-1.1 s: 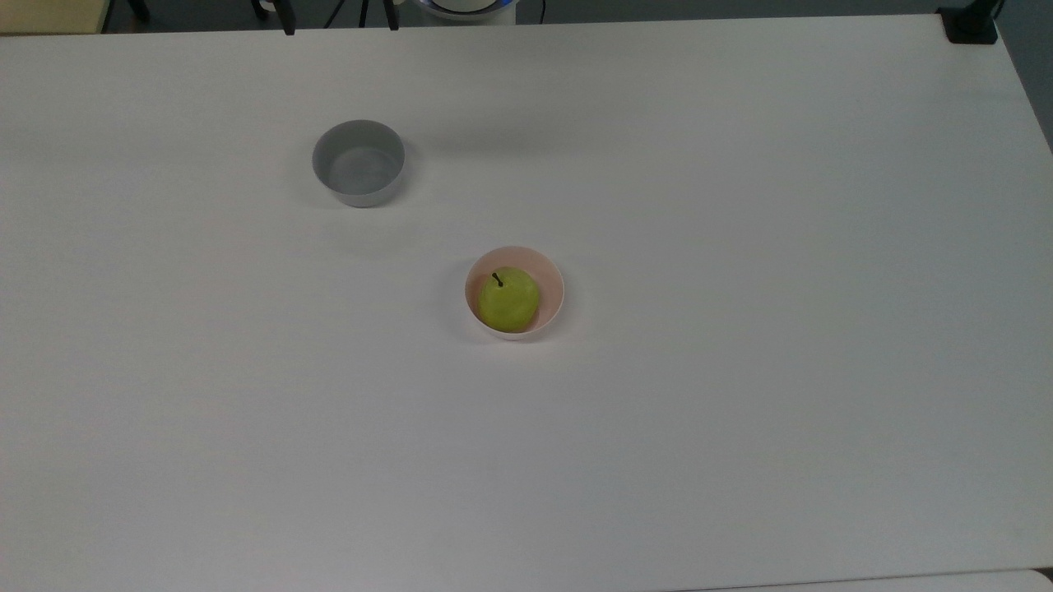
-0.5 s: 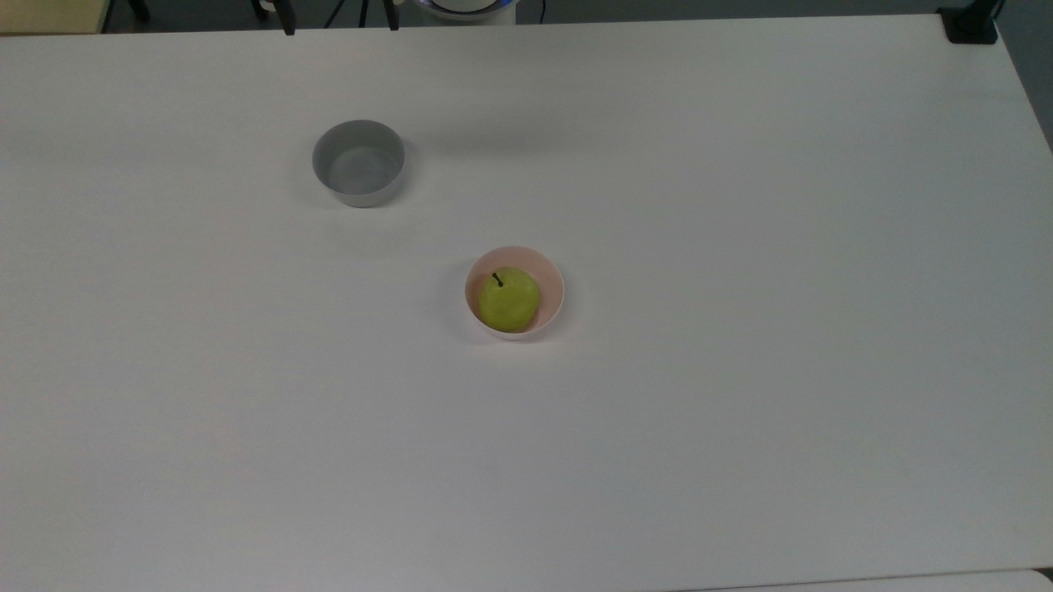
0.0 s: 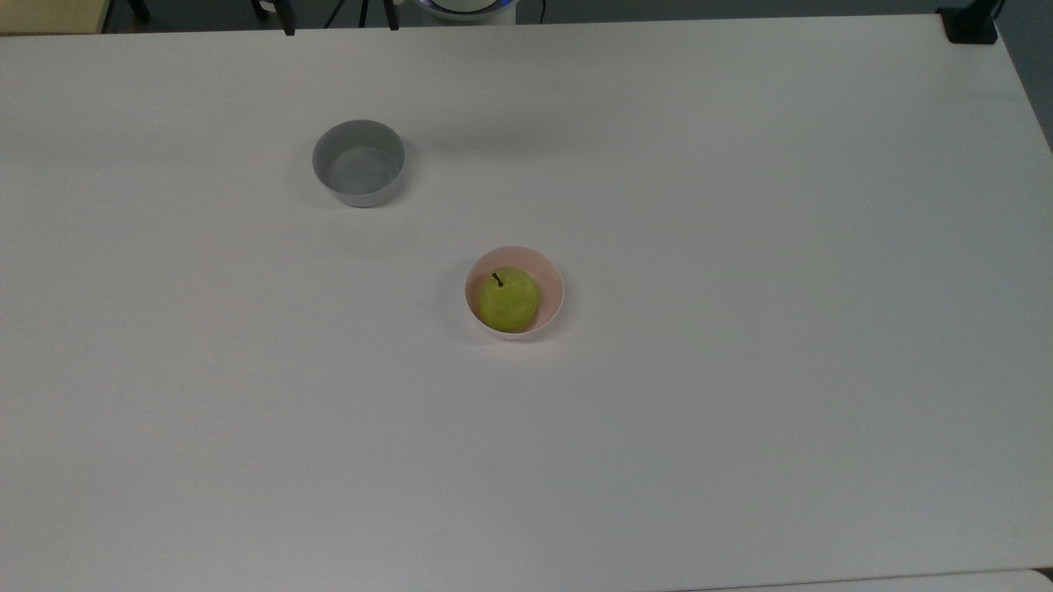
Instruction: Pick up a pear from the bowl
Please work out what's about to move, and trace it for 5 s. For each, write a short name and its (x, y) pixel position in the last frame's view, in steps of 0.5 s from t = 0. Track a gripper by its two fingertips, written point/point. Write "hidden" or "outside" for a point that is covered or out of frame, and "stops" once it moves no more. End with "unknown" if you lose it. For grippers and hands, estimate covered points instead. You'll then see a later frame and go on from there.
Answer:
green pear: (508, 299) (508, 299) (508, 299) (508, 299) (508, 299) (509, 300) (510, 301) (509, 286) (443, 261) (289, 243) (242, 273)
gripper: (297, 30)/(390, 25) (318, 91)/(407, 71) (400, 201)/(482, 178) (464, 279)/(541, 268) (469, 297)/(542, 286) (479, 313)/(539, 302) (484, 313)/(539, 303) (482, 299)/(539, 289) (406, 266)/(469, 261) (256, 247)/(322, 247) (211, 279)/(271, 280)

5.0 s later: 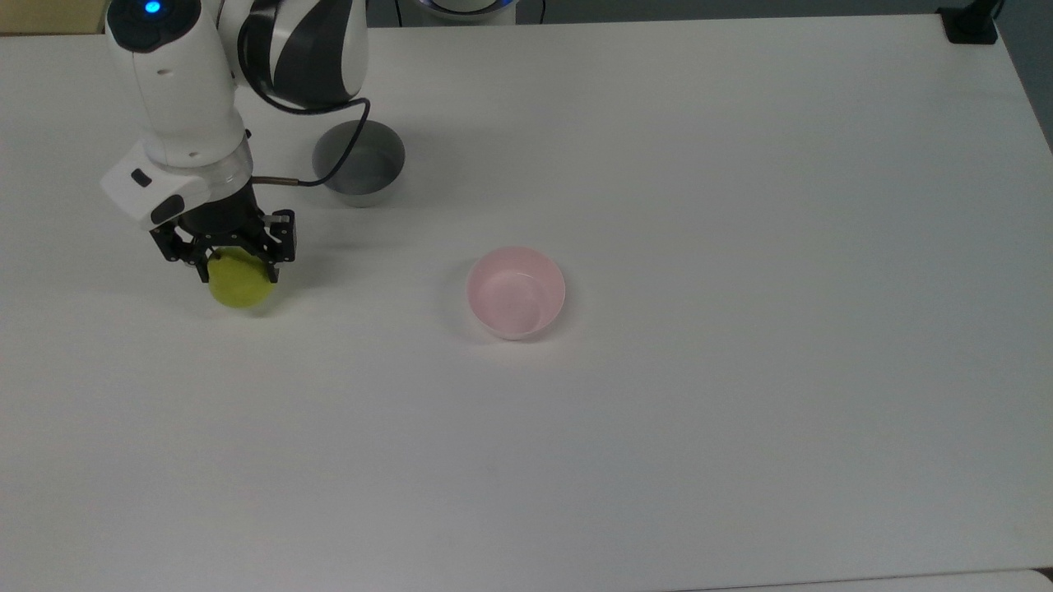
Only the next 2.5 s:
gripper: (210, 280)/(270, 281) (213, 287)/(271, 288) (212, 288)/(271, 288) (202, 285)/(278, 285) (185, 258)/(267, 259) (229, 109)/(318, 115)

